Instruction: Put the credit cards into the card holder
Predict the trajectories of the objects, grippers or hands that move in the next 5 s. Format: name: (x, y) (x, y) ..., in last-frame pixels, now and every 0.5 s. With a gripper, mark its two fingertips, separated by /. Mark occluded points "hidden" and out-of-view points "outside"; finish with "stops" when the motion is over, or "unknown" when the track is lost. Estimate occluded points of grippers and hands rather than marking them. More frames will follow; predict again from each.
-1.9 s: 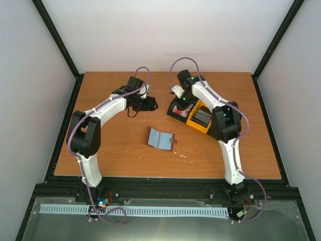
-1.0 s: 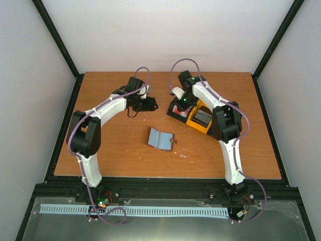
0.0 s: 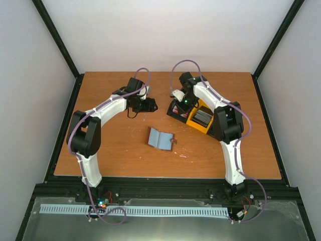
red and white card: (182, 110) (182, 110) (182, 110) (182, 108) (186, 95) (189, 98) (187, 96) (185, 91) (183, 87) (184, 86) (184, 83)
robot's left gripper: (146, 109)/(157, 108) (146, 109)/(157, 108) (147, 109)/(158, 108) (149, 105)/(159, 104) (155, 97)/(165, 96) (167, 96)/(174, 92) (170, 101)/(176, 96) (174, 95)/(179, 90) (178, 94)/(180, 91) (180, 90)/(180, 90) (180, 88)/(180, 88)
robot's right gripper: (179, 114)/(180, 113) (180, 112)/(181, 111) (177, 115)/(179, 113) (178, 113)/(178, 113) (184, 96)/(184, 96) (188, 99)/(188, 99) (185, 101)/(186, 101) (184, 89)/(184, 89) (182, 86)/(183, 86) (182, 86)/(183, 87) (188, 80)/(189, 83)

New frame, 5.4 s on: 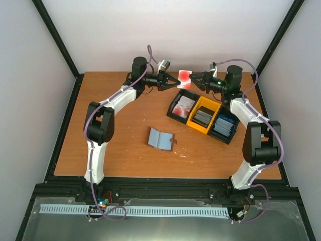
red and white card: (185, 79) (185, 77) (185, 76) (183, 76) (182, 76) (182, 77) (180, 78) (177, 81) (176, 88) (173, 93) (167, 98)
red and white card: hidden hidden hidden hidden hidden hidden (182, 78) (182, 79) (185, 81) (187, 87) (185, 98)
robot's left gripper: (180, 84)/(180, 84) (180, 81)/(180, 80) (179, 80)/(179, 80) (179, 80)/(179, 80) (178, 80)/(178, 80) (178, 79)/(178, 79) (178, 81)/(178, 80) (178, 81)/(178, 80) (177, 84)/(177, 84) (172, 93)/(172, 93) (166, 96)/(166, 96)
robot's right gripper: (190, 76)/(190, 78) (192, 73)/(192, 74) (192, 70)/(192, 70) (190, 72)/(190, 72) (188, 74)/(189, 75) (184, 75)/(185, 76) (182, 82)/(182, 82) (182, 80)/(182, 80) (187, 79)/(187, 79) (191, 89)/(191, 89) (186, 101)/(186, 101)

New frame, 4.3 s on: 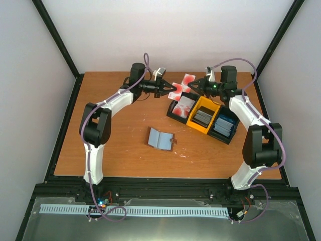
red and white card: (176, 92) (169, 96) (165, 99) (164, 99) (164, 96) (162, 86) (161, 84) (166, 91) (172, 113) (169, 131) (163, 136)
red and white card: (188, 83) (185, 95) (183, 105) (181, 108) stops
robot's left gripper: (175, 89)/(175, 89) (168, 95)/(168, 95) (164, 97)/(165, 97) (164, 96)/(164, 96) (164, 96)/(164, 95) (161, 83)/(161, 82) (161, 82)/(161, 82) (159, 84)/(161, 82) (147, 111)/(156, 109) (149, 133)/(157, 132) (146, 141)/(150, 140)
robot's right gripper: (188, 85)/(189, 85) (190, 95)/(190, 95) (182, 105)/(182, 105) (182, 109)/(182, 109) (183, 106)/(189, 105) (172, 89)/(181, 91) (163, 84)/(165, 85) (165, 86)/(165, 86) (178, 118)/(178, 118) (169, 129)/(169, 129) (163, 135)/(163, 135)

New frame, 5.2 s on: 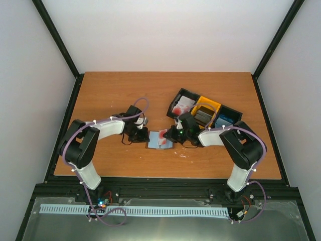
red and white card: (162, 137) (163, 139) (162, 139) (159, 139) (159, 140) (158, 140) (155, 140) stops
robot's right gripper: (163, 136)/(163, 136) (166, 138)/(166, 138) (162, 138)/(162, 138) (157, 137)/(159, 138) (161, 136)/(166, 138) (160, 140)/(162, 141) (158, 141)/(159, 141) (163, 133)/(168, 134) (167, 139)/(172, 139) (166, 141)/(169, 141) (156, 138)/(161, 140)

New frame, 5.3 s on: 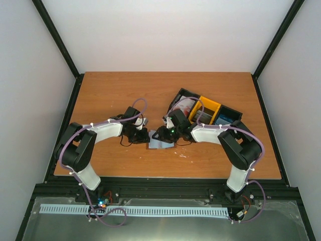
robot's left gripper: (148, 141)/(151, 141) (148, 134)/(150, 134) (145, 124)/(153, 124) (144, 113)/(153, 111) stops
robot's right gripper: (152, 137)/(157, 139) (156, 138)/(159, 139) (172, 109)/(176, 109) (176, 101)/(181, 99) (179, 108)/(185, 105) (174, 109)/(181, 105) (175, 113)/(182, 107) (176, 112)/(180, 109) (177, 111)/(179, 110) (178, 114)/(180, 113) (178, 114)/(179, 114)

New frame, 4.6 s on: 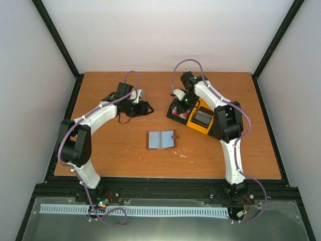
red and white card: (181, 111) (181, 111) (181, 111) (181, 111) (181, 110) (180, 108) (180, 106) (176, 104) (171, 106) (164, 117) (160, 127)
robot's left gripper: (144, 112)/(153, 111) (144, 112)/(153, 111) (144, 112)/(153, 111) (143, 112)/(153, 111) (143, 112)/(152, 111) (143, 112)/(152, 110) (144, 108)/(153, 107) (143, 99)/(153, 99) (144, 95)/(154, 95) (145, 104)/(154, 102) (140, 134)/(150, 131)
robot's right gripper: (178, 114)/(179, 113) (178, 115)/(179, 114) (177, 116)/(181, 114) (176, 116)/(179, 114) (179, 114)/(180, 114) (178, 116)/(179, 115) (178, 111)/(179, 111) (179, 97)/(179, 97) (173, 106)/(173, 106) (167, 110)/(167, 111) (163, 133)/(163, 133)

